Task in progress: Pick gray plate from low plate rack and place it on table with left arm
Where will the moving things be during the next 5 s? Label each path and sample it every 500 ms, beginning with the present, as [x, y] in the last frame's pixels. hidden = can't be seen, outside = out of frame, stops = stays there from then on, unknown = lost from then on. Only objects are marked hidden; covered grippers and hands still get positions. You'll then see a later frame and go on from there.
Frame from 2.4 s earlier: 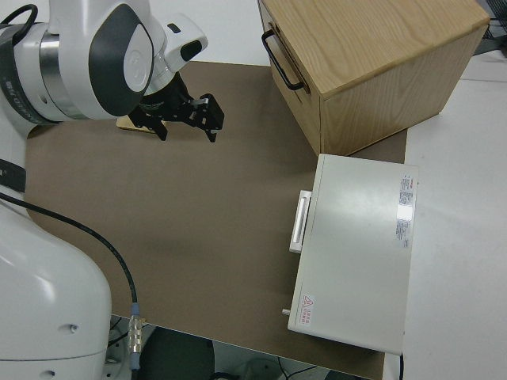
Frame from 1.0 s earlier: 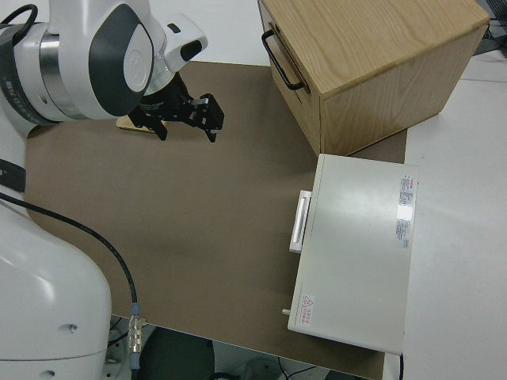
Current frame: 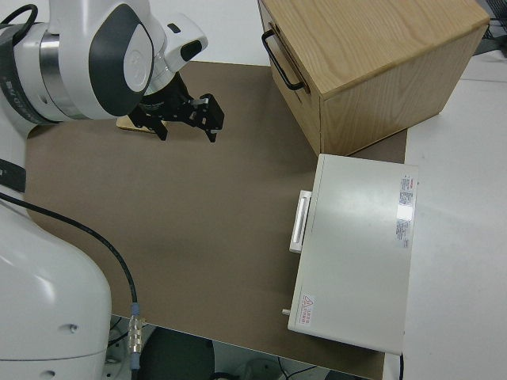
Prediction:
gray plate: hidden hidden hidden hidden hidden [6, 188] [14, 194] [25, 202] [29, 204] [32, 206] [34, 208]

